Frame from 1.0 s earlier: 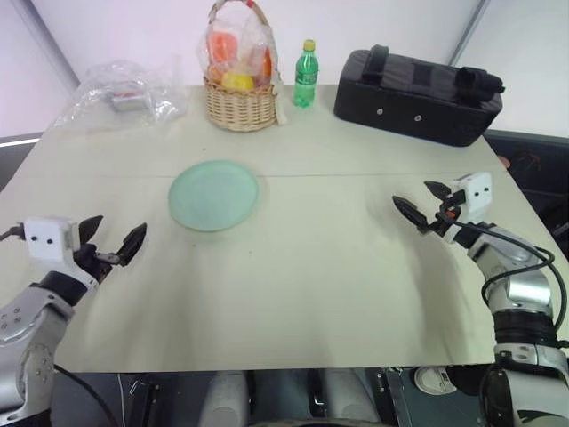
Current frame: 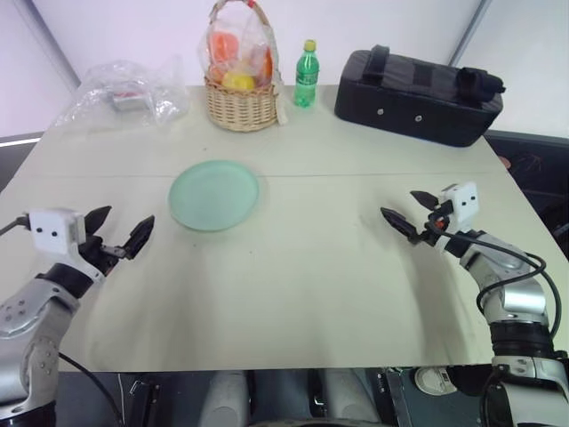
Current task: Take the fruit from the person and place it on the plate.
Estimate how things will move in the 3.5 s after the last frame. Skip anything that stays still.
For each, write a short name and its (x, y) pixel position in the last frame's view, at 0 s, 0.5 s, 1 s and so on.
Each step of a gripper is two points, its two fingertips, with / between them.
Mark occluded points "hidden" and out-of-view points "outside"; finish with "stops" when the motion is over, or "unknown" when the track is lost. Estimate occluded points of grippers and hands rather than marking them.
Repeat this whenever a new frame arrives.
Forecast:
yellow banana: hidden hidden hidden (209, 95) (211, 94) (213, 94) (215, 117) (222, 179)
left gripper: (111, 206)/(154, 215) (114, 201)/(157, 211) (114, 195)/(157, 205) (118, 178)/(160, 190) (153, 145)/(184, 154) (188, 111)/(208, 119) (202, 119)/(216, 128) (205, 173)/(218, 186)
right gripper: (380, 207)/(410, 191) (380, 207)/(410, 191) (380, 206)/(411, 190) (374, 203)/(403, 189) (361, 198)/(389, 181) (348, 192)/(375, 174) (342, 192)/(369, 172) (340, 195)/(367, 175)

